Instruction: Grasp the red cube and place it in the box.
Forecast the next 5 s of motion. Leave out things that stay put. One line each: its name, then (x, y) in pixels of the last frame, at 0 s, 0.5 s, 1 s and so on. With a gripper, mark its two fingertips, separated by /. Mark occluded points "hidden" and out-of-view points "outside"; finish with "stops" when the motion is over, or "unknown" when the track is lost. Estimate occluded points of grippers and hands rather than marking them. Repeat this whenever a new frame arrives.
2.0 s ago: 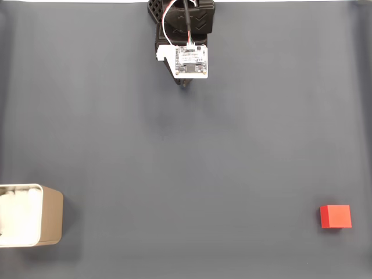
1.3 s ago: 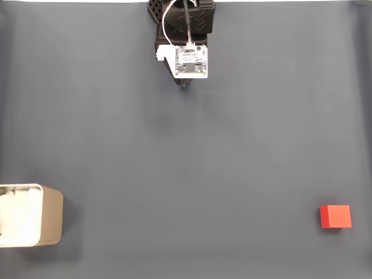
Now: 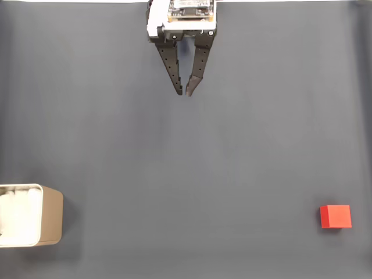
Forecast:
black robot gripper: (180, 95)/(188, 96) (181, 105)/(189, 106) (192, 116)/(201, 117) (232, 126)/(241, 125) (267, 134)/(276, 132) (292, 147)/(302, 143) (305, 164)/(321, 155) (310, 181)/(337, 164) (316, 193)/(352, 168) (320, 200)/(356, 174) (321, 207)/(356, 181)

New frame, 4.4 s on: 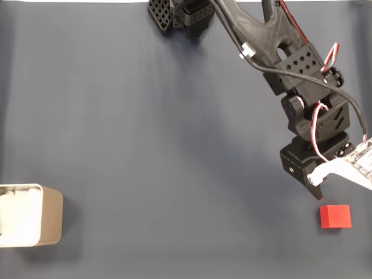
red cube: (335, 216) (335, 216) (335, 216) (336, 216) (340, 215) (344, 213) (347, 211) (350, 207) (348, 206) stops
black robot gripper: (320, 199)/(356, 173) (321, 205)/(356, 179) (322, 212)/(357, 186) (324, 217)/(358, 192) (330, 220)/(361, 194) (335, 223)/(364, 196) (340, 223)/(365, 198) (344, 220)/(363, 199) (340, 217)/(359, 197) (336, 214)/(355, 195) (334, 215)/(355, 194)

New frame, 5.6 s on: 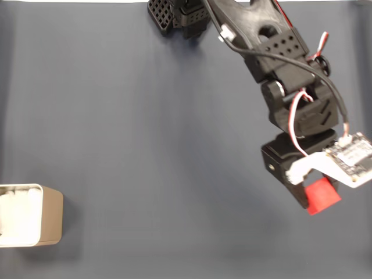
red cube: (321, 196) (270, 207) (212, 213) (156, 210) (108, 207) (71, 208) (41, 209) (18, 207) (3, 206) stops
black robot gripper: (306, 208)/(334, 190) (253, 216)/(285, 205) (195, 220)/(230, 221) (139, 215)/(174, 222) (93, 210)/(126, 222) (57, 209)/(88, 225) (29, 209)/(57, 227) (8, 208)/(32, 226) (0, 207)/(17, 226) stops

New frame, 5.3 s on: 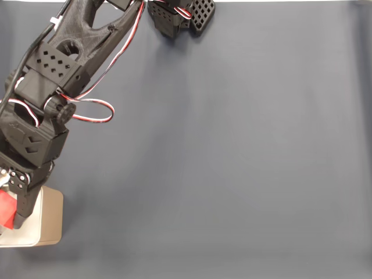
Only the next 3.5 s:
red cube: (3, 209) (12, 211) (20, 213) (24, 214) stops
black robot gripper: (0, 209)/(16, 228) (0, 209)/(34, 233) (0, 209)/(52, 238) (0, 209)/(59, 239) (0, 213)/(0, 218) (128, 199)/(137, 203) (150, 151)/(157, 155) (172, 103)/(178, 106)

